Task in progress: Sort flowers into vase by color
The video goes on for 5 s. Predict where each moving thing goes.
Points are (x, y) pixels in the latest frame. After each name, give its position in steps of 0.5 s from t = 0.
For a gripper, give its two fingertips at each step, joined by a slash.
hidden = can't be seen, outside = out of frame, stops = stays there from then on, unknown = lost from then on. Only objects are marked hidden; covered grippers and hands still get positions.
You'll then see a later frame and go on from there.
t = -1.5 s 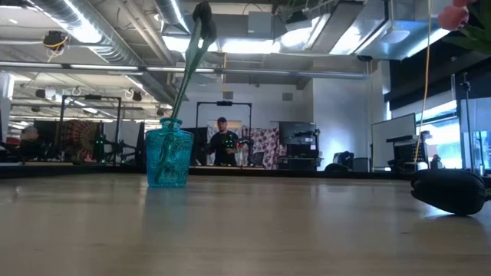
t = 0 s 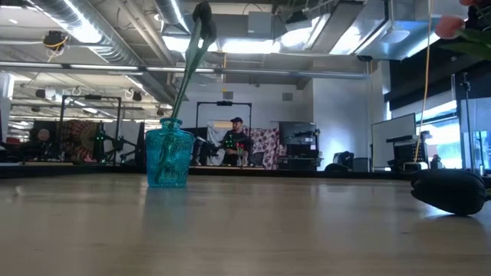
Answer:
pink tulip: hidden hidden hidden hidden (425, 112) (408, 176) stops
pink tulip: (473, 41) (473, 41) (470, 53) (467, 65) (452, 115) (432, 177) stops
pink tulip: (481, 14) (483, 12) (481, 33) (480, 55) (457, 111) (423, 176) stops
right gripper: outside outside outside outside outside outside (450, 111)/(463, 105) (446, 148)/(462, 145) (461, 172)/(483, 167) (460, 183)/(486, 177) (451, 186)/(481, 183)

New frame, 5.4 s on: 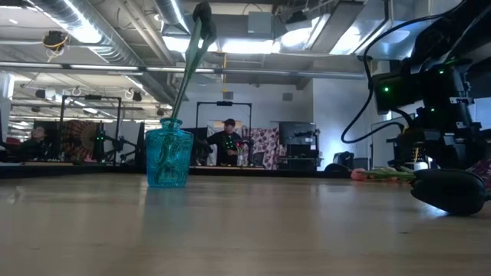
pink glass vase: (485, 176) (480, 174) (469, 172) (459, 172) (447, 172) (435, 168) (426, 146) (417, 123) (418, 142) (405, 156) (389, 157)
pink tulip: (409, 176) (406, 175) (398, 175) (392, 173) (383, 168) (370, 153) (368, 105) (366, 56) (365, 62) (358, 77) (351, 84)
pink tulip: (430, 177) (426, 177) (418, 176) (411, 175) (400, 172) (387, 159) (383, 119) (378, 79) (374, 86) (367, 99) (362, 97)
pink tulip: (422, 176) (417, 175) (409, 175) (403, 174) (393, 170) (381, 156) (376, 112) (372, 67) (369, 73) (361, 86) (356, 91)
right gripper: (443, 189)/(477, 189) (438, 188)/(469, 190) (430, 187)/(453, 191) (424, 184)/(437, 188) (411, 177)/(420, 181) (394, 168)/(404, 170) (390, 136)/(397, 134) (385, 104)/(390, 98) (387, 117)/(392, 112) (376, 129)/(383, 125) (364, 134)/(372, 120)

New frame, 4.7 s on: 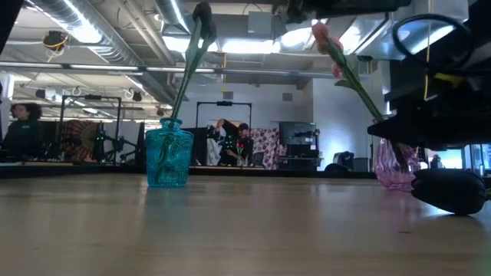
pink glass vase: (396, 158) (385, 156) stops
pink tulip: (364, 102) (361, 94) (362, 91) (363, 89) (365, 88) (368, 88) stops
left gripper: (410, 1)/(404, 5) (407, 8)/(400, 15) (406, 11)/(399, 19) (405, 15)/(398, 23) (406, 14)/(399, 23) (405, 15)/(398, 24) (404, 14)/(397, 23) (405, 11)/(398, 20) (403, 8)/(396, 18) outside outside
right gripper: (367, 130)/(376, 126) (361, 136)/(370, 115) (362, 137)/(371, 115) (362, 138)/(373, 115) (361, 142)/(373, 121) (360, 142)/(373, 121) (361, 130)/(378, 105) (367, 112)/(391, 83) (377, 81)/(405, 46) (406, 41)/(420, 11) outside

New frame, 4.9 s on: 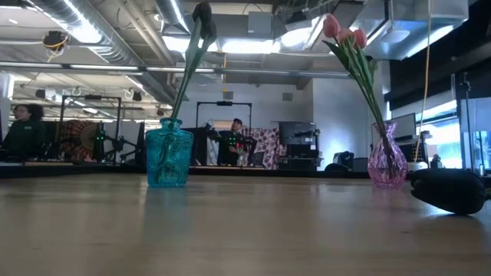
black tulip: (451, 192) (451, 192) (451, 192) (433, 75) hidden hidden hidden hidden hidden (173, 27) (170, 40)

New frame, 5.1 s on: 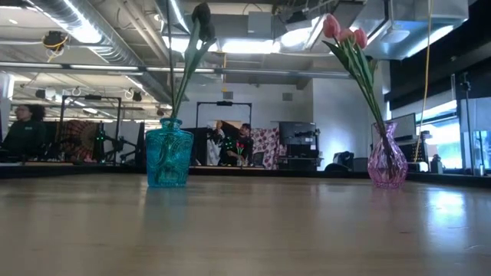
black tulip: (170, 42) (169, 47) (167, 49) (162, 46) (158, 48) stops
left gripper: outside outside (160, 17)/(173, 14) (137, 42)/(154, 24) (61, 68)/(103, 26) outside outside outside outside outside outside

